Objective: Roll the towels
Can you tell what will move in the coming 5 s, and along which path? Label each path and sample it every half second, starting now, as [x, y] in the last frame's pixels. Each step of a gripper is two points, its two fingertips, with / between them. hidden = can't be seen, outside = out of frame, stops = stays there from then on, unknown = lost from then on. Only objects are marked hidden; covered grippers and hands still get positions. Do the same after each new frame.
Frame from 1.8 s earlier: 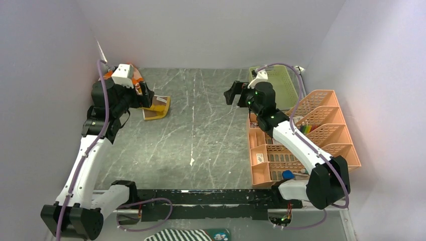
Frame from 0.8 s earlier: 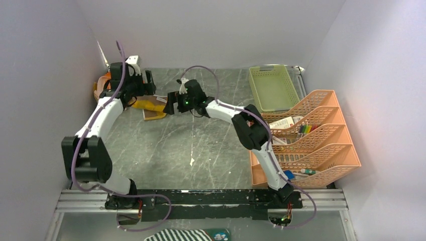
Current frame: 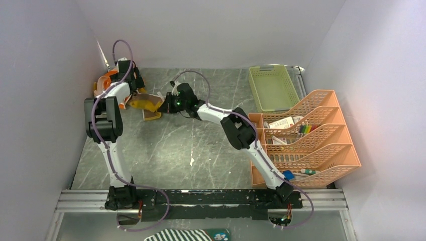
yellow and brown bear towel: [147, 105] [170, 111] [186, 124] [194, 127] [195, 125] [194, 121] [181, 96] [172, 115] [173, 147] stops
robot's left gripper: [124, 90]/[139, 85] [115, 90]/[129, 85] [108, 79]/[124, 73] [148, 115]/[164, 114] [142, 129]/[159, 127] [159, 123]/[159, 123] [118, 58]/[118, 58] [121, 103]/[122, 102] [120, 107]/[135, 104] [125, 125]/[137, 122] [127, 124]/[137, 122]
robot's right gripper: [159, 111]/[159, 111] [200, 103]/[201, 102] [212, 124]/[223, 120] [228, 110]/[246, 107] [227, 136]/[243, 135] [232, 143]/[232, 143] [229, 79]/[230, 78] [235, 114]/[242, 111] [223, 111]/[240, 105] [216, 128]/[227, 123] [213, 129]/[221, 126]

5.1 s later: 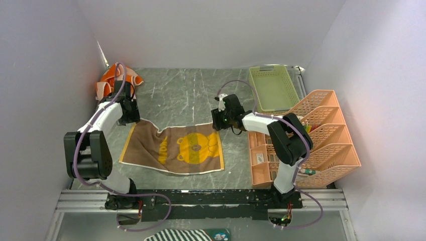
yellow and brown bear towel: [173, 148] [174, 146] [180, 141] [182, 137] stops
robot's left gripper: [126, 124]/[136, 122] [125, 125]/[135, 123] [129, 125]/[138, 123] [128, 118]/[136, 117] [129, 112]/[138, 111] [125, 112]/[135, 110] stops
robot's right gripper: [213, 127]/[221, 124] [219, 123]/[225, 120] [228, 113]/[235, 110] [231, 108]/[238, 106] [230, 104]/[239, 102] [222, 119]/[232, 116] [221, 120]/[232, 116] [222, 117]/[232, 115] [222, 120]/[231, 117] [224, 115]/[231, 113] [225, 115]/[231, 114]

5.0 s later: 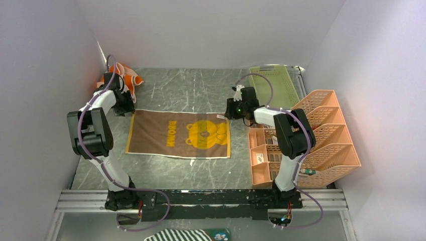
yellow and brown bear towel: [179, 134] [179, 134] [181, 133] [184, 131] [186, 130] [186, 129] [186, 128] [188, 121] [190, 104] [190, 112] [190, 115]
robot's left gripper: [125, 115]/[134, 113] [124, 115]/[133, 113] [126, 114]/[134, 112] [136, 110]/[143, 108] [137, 107]/[144, 106] [137, 112]/[143, 111] [142, 110]/[142, 110] [142, 98]/[142, 98] [143, 86]/[143, 86] [140, 103]/[140, 103] [139, 110]/[139, 110]
robot's right gripper: [225, 115]/[231, 114] [222, 116]/[228, 114] [227, 113]/[228, 113] [229, 106]/[229, 106] [229, 106]/[230, 106] [229, 107]/[230, 107] [230, 102]/[231, 102] [232, 97]/[232, 97] [236, 84]/[237, 84] [239, 100]/[239, 100] [237, 108]/[238, 108]

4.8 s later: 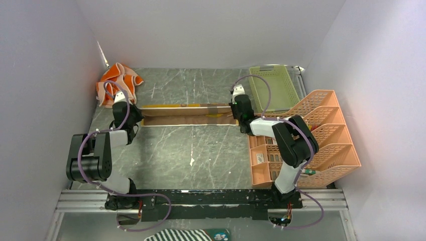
yellow and brown bear towel: [190, 115] [190, 115] [190, 116] [190, 116] [190, 116] [190, 116] [190, 116] [185, 117] [177, 118] [169, 119] [162, 121]
robot's left gripper: [139, 110]/[139, 110] [139, 110]/[139, 110] [126, 111]/[136, 105] [135, 105]/[144, 101] [136, 116]/[144, 112] [134, 120]/[139, 115] [140, 121]/[146, 118] [138, 120]/[144, 117] [140, 119]/[144, 118] [136, 121]/[136, 121] [112, 127]/[112, 127]
robot's right gripper: [237, 108]/[238, 107] [238, 111]/[240, 110] [237, 113]/[250, 111] [218, 99]/[230, 96] [213, 115]/[224, 111] [214, 124]/[224, 120] stops

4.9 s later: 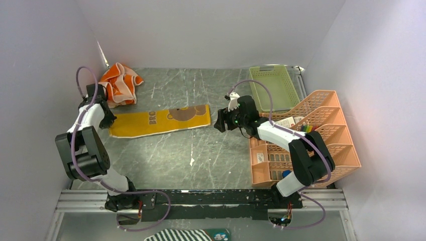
yellow and brown bear towel: [160, 121] [173, 120] [180, 119] [186, 118] stops
robot's left gripper: [109, 126]/[109, 126] [158, 118]/[158, 118] [193, 111]/[193, 111] [207, 116]/[207, 116] [207, 113]/[207, 113] [204, 105]/[204, 105] [197, 111]/[211, 105] [168, 107]/[181, 99] [166, 115]/[176, 107] [163, 119]/[174, 111] [154, 110]/[165, 104]
robot's right gripper: [214, 126]/[224, 121] [217, 125]/[228, 121] [219, 126]/[229, 122] [219, 126]/[230, 122] [219, 127]/[230, 122] [219, 127]/[230, 123] [218, 128]/[229, 123] [193, 108]/[201, 103] [188, 112]/[196, 110] [189, 110]/[197, 109] [188, 107]/[198, 104]

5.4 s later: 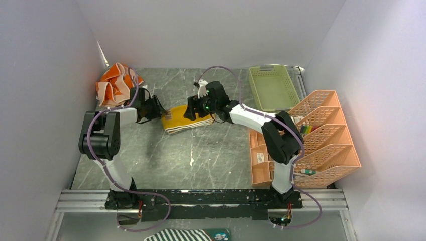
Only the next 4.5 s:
yellow and brown bear towel: [188, 118] [190, 123] [194, 131] [194, 132] [194, 132] [194, 132] [194, 132] [194, 132] [195, 136] [195, 141]
robot's left gripper: [161, 115]/[166, 113] [165, 121]/[165, 121] [180, 151]/[181, 149] [175, 155]/[179, 145] [165, 156]/[173, 147] [165, 153]/[176, 145] [160, 143]/[170, 135] [163, 145]/[172, 138] [164, 141]/[172, 135] [169, 144]/[175, 140]
robot's right gripper: [184, 116]/[194, 111] [186, 114]/[196, 109] [195, 146]/[202, 139] [192, 158]/[197, 152] [192, 162]/[194, 159] [187, 153]/[193, 142] [190, 163]/[192, 150] [192, 158]/[193, 151] [191, 157]/[191, 156] [196, 161]/[196, 161]

